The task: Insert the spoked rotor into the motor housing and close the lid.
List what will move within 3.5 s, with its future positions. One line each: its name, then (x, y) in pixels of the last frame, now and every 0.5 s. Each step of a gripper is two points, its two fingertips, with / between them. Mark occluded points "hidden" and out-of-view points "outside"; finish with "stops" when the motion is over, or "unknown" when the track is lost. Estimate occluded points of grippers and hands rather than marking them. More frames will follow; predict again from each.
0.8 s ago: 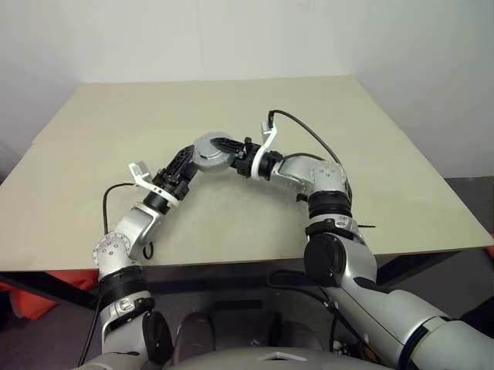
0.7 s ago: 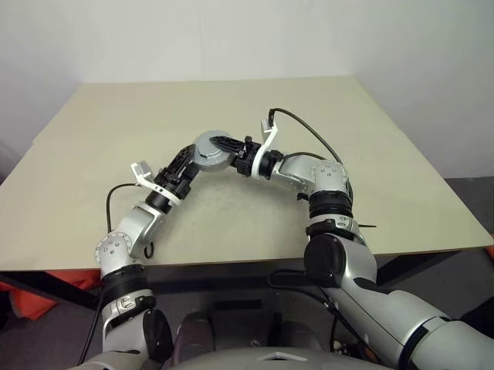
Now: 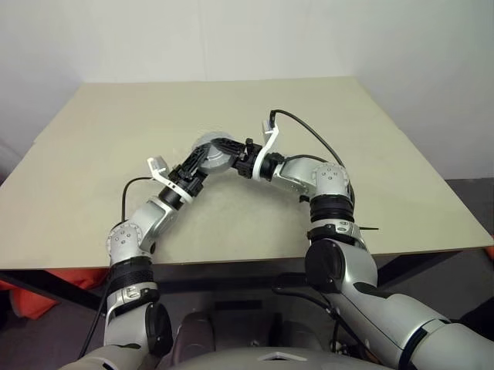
grey round motor housing: (215, 152) (215, 151) (218, 154) (170, 168) (137, 176) (136, 175) (136, 174) hidden
left gripper: (210, 143)/(212, 160) (210, 142)/(212, 159) (212, 148)/(214, 162) (165, 160)/(167, 173) (131, 163)/(136, 176) (127, 144)/(142, 152) (122, 125)/(148, 128) (153, 132)/(181, 140)
right gripper: (211, 141)/(215, 157) (211, 140)/(215, 156) (210, 133)/(220, 160) (217, 135)/(229, 157) (224, 137)/(235, 156) (240, 138)/(238, 155) (256, 140)/(241, 155) (271, 143)/(253, 160)

